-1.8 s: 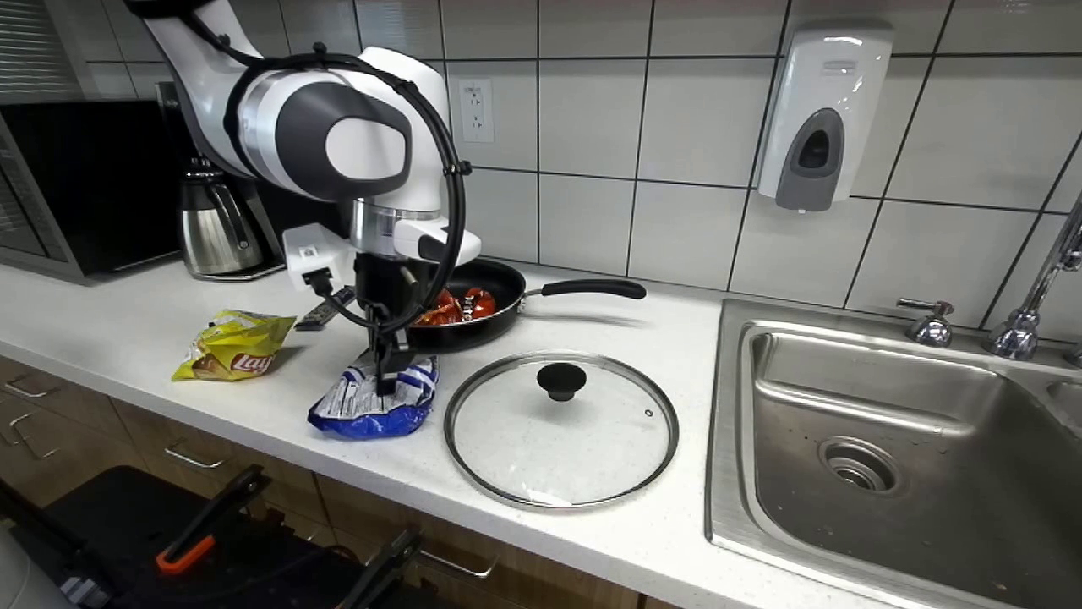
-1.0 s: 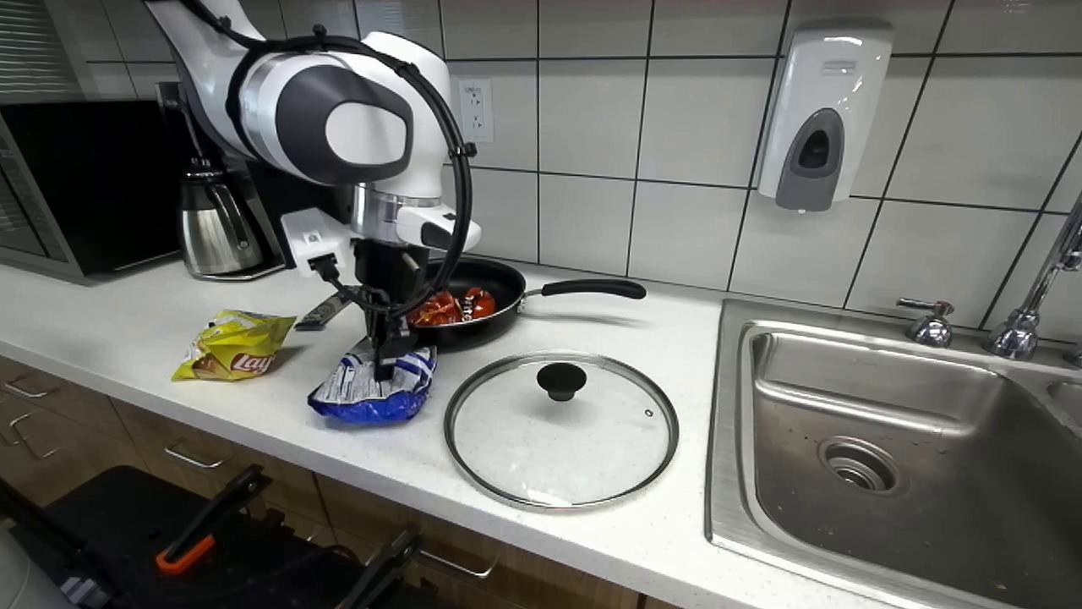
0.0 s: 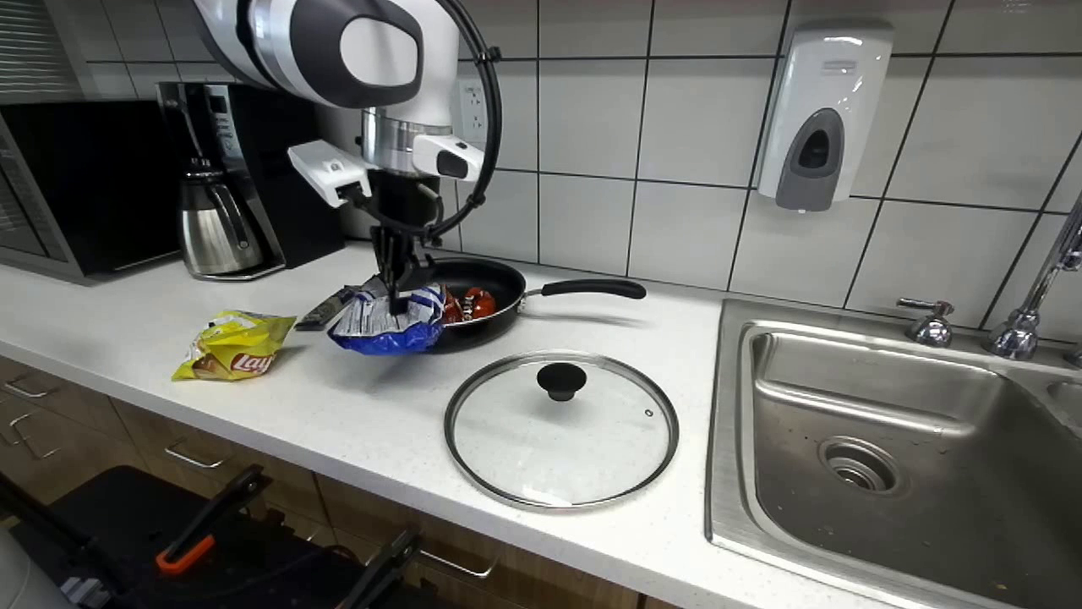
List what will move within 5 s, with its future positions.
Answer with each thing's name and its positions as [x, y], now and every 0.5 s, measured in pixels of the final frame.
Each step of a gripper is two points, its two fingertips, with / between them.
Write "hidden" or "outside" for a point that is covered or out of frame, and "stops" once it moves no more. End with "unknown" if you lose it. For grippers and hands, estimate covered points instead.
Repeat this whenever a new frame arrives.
blue and white snack bag: [387, 318] [403, 291] [419, 267] [427, 264] [436, 263] [438, 256] [440, 248] [443, 246] [449, 254] [455, 261] [461, 270]
gripper: [398, 313]/[398, 313] [423, 276]/[422, 276] [423, 261]/[423, 261] [431, 260]/[430, 260] [441, 259]/[441, 259] [446, 254]/[446, 254] [446, 251]/[446, 251] [446, 239]/[445, 239] [447, 241]/[447, 241] [457, 254]/[457, 254] [466, 267]/[466, 267]

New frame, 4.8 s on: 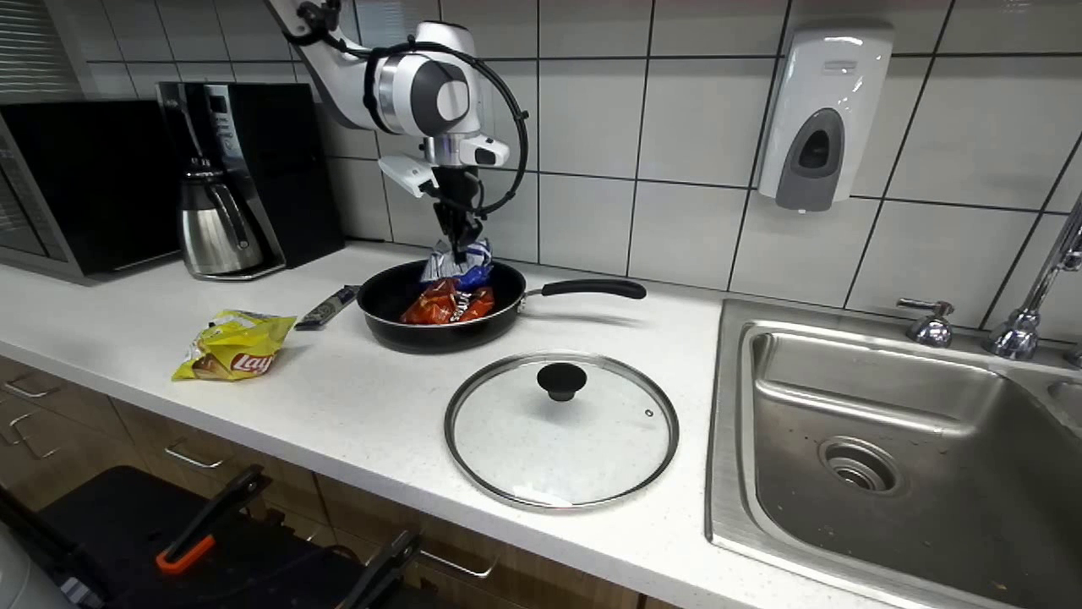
blue and white snack bag: [458, 266] [465, 276] [472, 284] [469, 285] stops
gripper: [460, 263]/[460, 262] [471, 276]/[471, 276] [473, 285]/[473, 285] [475, 287]/[471, 284] [477, 285]/[462, 273] [473, 264]/[451, 250] [448, 246]/[424, 233] [406, 240]/[380, 228] [367, 242]/[337, 233] [324, 247]/[282, 242] [294, 255]/[238, 253]

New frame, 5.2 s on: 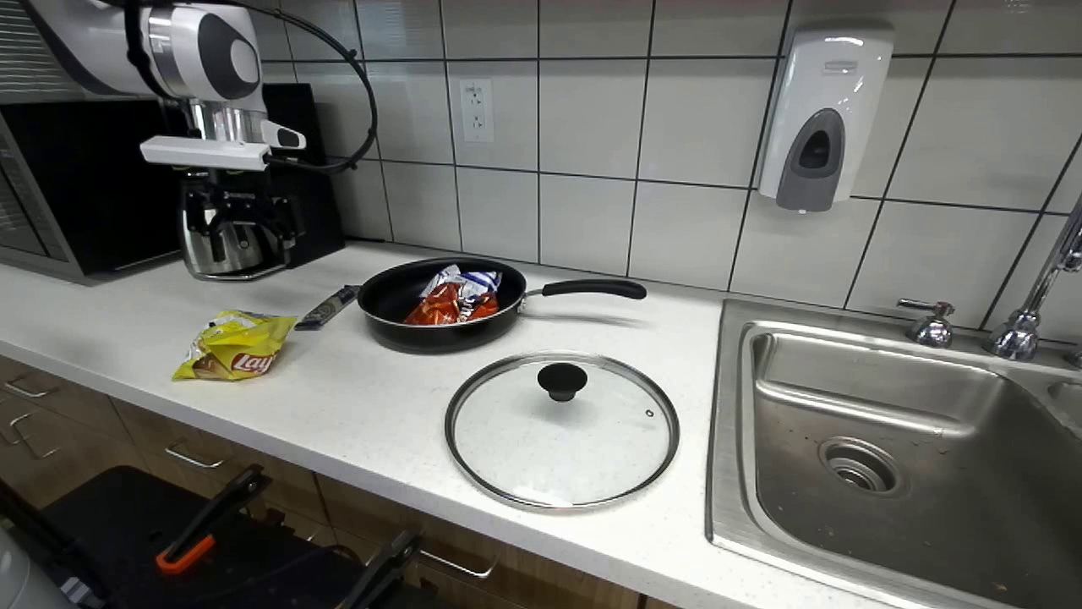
yellow Lay's chip bag: [235, 347] [235, 347] [235, 347] [235, 347] [235, 347] [235, 347] [231, 350] [223, 354] [222, 351] [228, 339] [251, 304]
gripper: [284, 262]/[224, 261] [274, 281]/[205, 283] [263, 292]/[189, 296] [258, 302]/[184, 309] [256, 303]/[181, 311] [255, 312]/[180, 319] [256, 315]/[192, 323] [238, 324]/[218, 327] [228, 328]/[227, 328] [229, 310]/[228, 310] [249, 277]/[249, 277]

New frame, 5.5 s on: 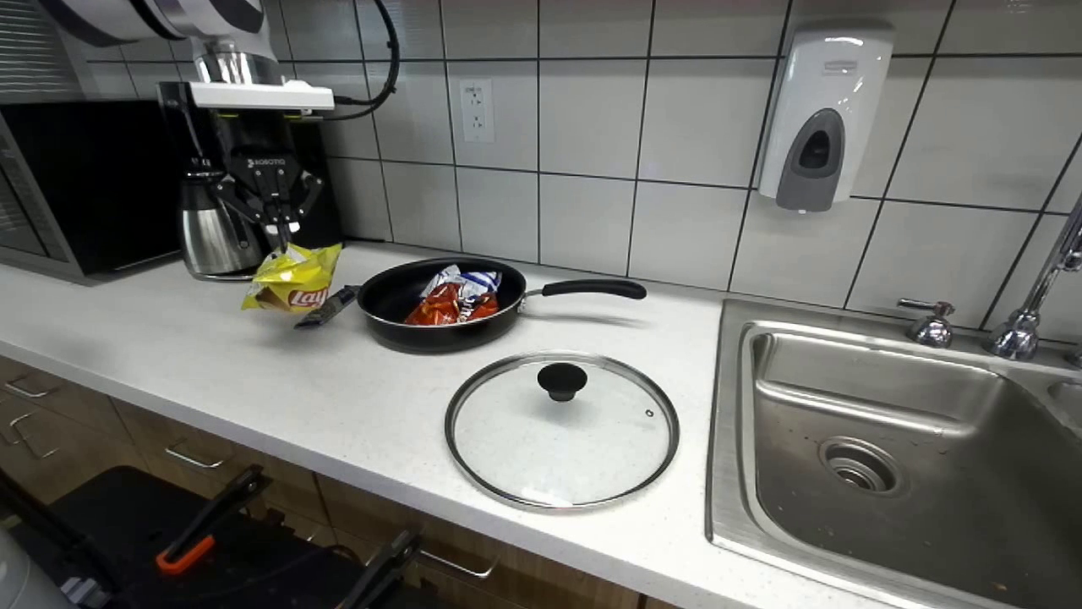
yellow Lay's chip bag: [294, 279] [326, 264] [344, 268] [362, 275] [372, 282] [380, 290] [390, 297] [402, 300] stops
gripper: [290, 252]/[290, 252] [325, 237]/[324, 237] [340, 243]/[339, 243] [359, 250]/[358, 250] [371, 259]/[371, 259] [376, 273]/[375, 273] [392, 282]/[392, 283] [406, 286]/[406, 286] [404, 289]/[404, 290] [401, 294]/[401, 294] [411, 290]/[388, 293]

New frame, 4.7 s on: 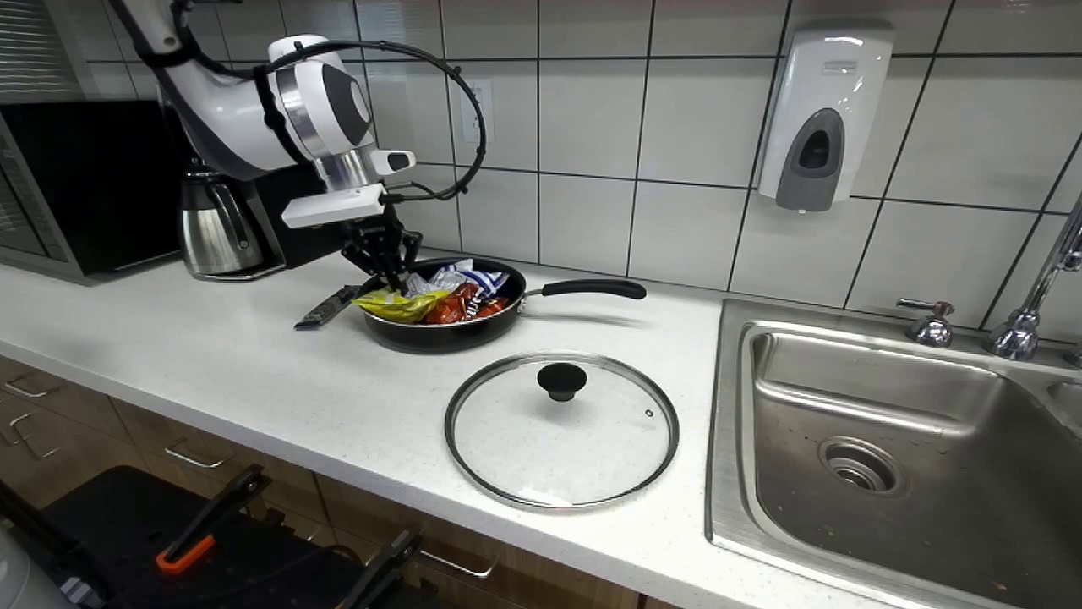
gripper: [403, 293]/[399, 294] [416, 284]/[384, 290] [425, 263]/[378, 272] [424, 270]/[373, 279] [437, 291]/[382, 297] [462, 317]/[406, 315] [505, 335]/[448, 324] [542, 356]/[482, 338] [566, 380]/[504, 357] [578, 394]/[518, 370] [587, 404]/[529, 379]

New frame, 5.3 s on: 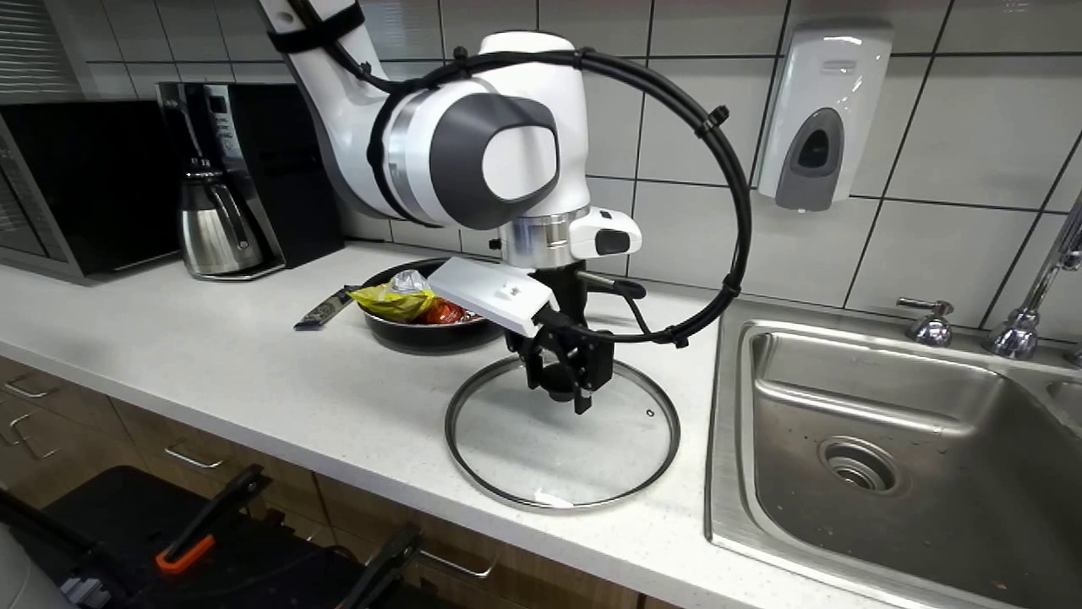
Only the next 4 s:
glass lid with black knob: [563, 428] [566, 427] [556, 409] [544, 375] [531, 340] [495, 308] [461, 280] [441, 273] [435, 280]
gripper: [583, 408]/[536, 388] [578, 408]/[540, 391] [573, 387]/[534, 373] [570, 350]/[528, 341] [550, 313]/[507, 308] [516, 280]/[475, 278] [480, 250]/[439, 251] [461, 244]/[422, 247] [450, 252]/[414, 256]

